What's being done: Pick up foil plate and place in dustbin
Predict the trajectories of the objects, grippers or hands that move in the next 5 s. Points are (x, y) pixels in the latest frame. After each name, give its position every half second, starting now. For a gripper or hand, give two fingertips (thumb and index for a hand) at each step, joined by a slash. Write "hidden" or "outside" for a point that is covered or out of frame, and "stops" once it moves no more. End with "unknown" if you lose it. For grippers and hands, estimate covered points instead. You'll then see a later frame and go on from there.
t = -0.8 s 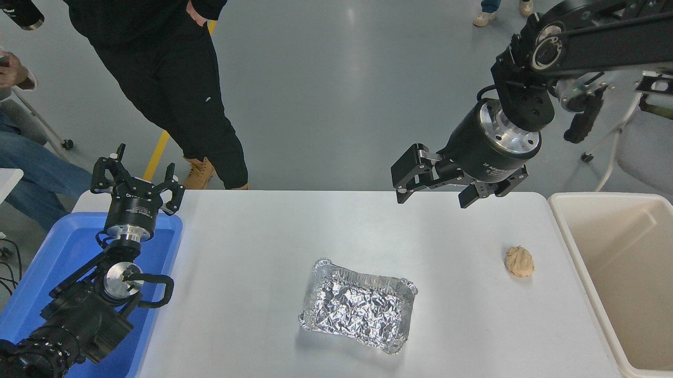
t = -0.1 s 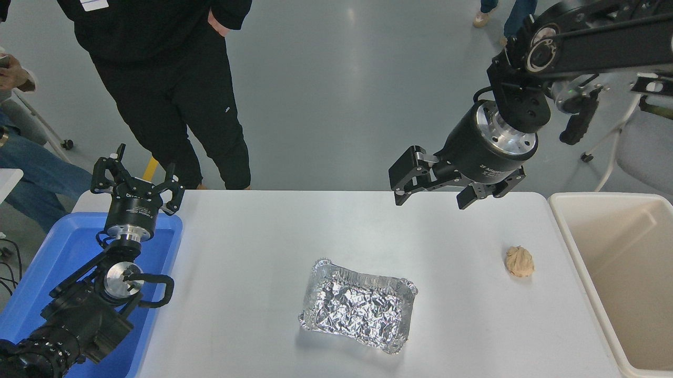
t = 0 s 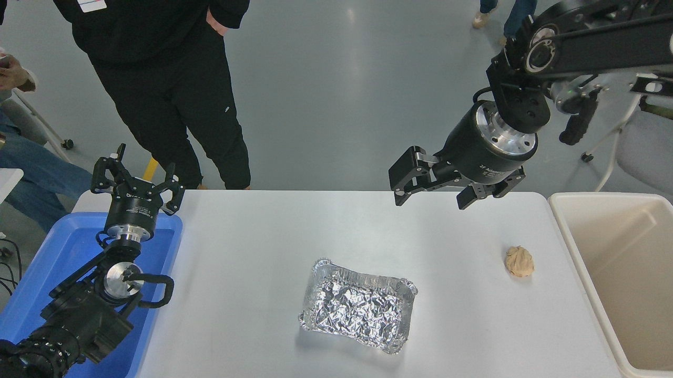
crumpled foil tray: (359, 306) (359, 306) (359, 306) (359, 306) (359, 306) (359, 306) (359, 306) (359, 306) (359, 306) (356, 303) (364, 266)
standing person's left-side hand: outside outside outside outside outside outside outside (45, 86)/(53, 97) (71, 80)/(76, 89) (100, 64)/(105, 72) (107, 62)/(111, 70)
standing person's right-side hand: (212, 26)/(222, 38) (192, 19)/(202, 30) (186, 26)/(197, 37) (185, 29)/(196, 41) (184, 31)/(195, 42) (183, 29)/(195, 41) (182, 27)/(194, 39) (184, 29)/(195, 41) (211, 31)/(221, 44) stops
robot's right gripper: (402, 198)/(459, 203) (398, 202)/(456, 205) (396, 206)/(453, 207) (405, 202)/(462, 204) (404, 219)/(460, 220) (391, 249)/(442, 250) (381, 273)/(427, 281) (395, 296)/(437, 310) (397, 318)/(418, 328) (404, 323)/(404, 323) (414, 274)/(414, 274)

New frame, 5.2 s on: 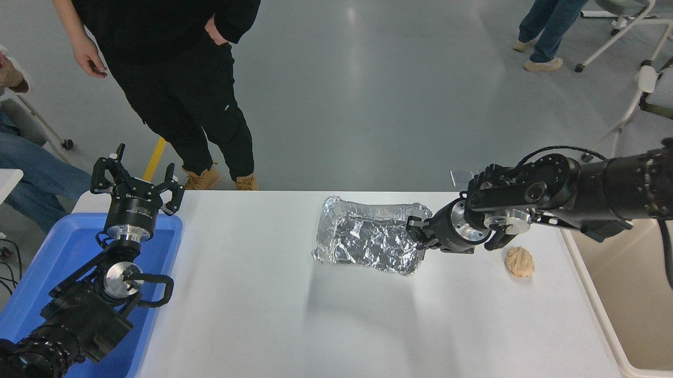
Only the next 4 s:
crumpled foil tray: (371, 236) (391, 137) (433, 91) (550, 93) (635, 168) (655, 237) (640, 309) hidden hidden
standing person's left-side hand: (102, 67)/(106, 75) (104, 69)/(108, 78) (107, 69)/(111, 77) (107, 69)/(111, 77) (115, 75)/(119, 83) (128, 81)/(130, 89) (138, 80)/(139, 88) (132, 72)/(132, 79) (134, 69)/(134, 78)
standing person's right-side hand: (210, 34)/(219, 46) (210, 32)/(219, 45) (211, 33)/(220, 45) (212, 34)/(221, 46) (225, 29)/(233, 42) (240, 26)/(248, 40) stops
robot's right gripper: (423, 243)/(423, 243) (449, 153)/(449, 153) (489, 114)/(489, 114) (596, 125)/(596, 125) outside outside outside (650, 200)/(665, 243) (517, 140)/(548, 172)

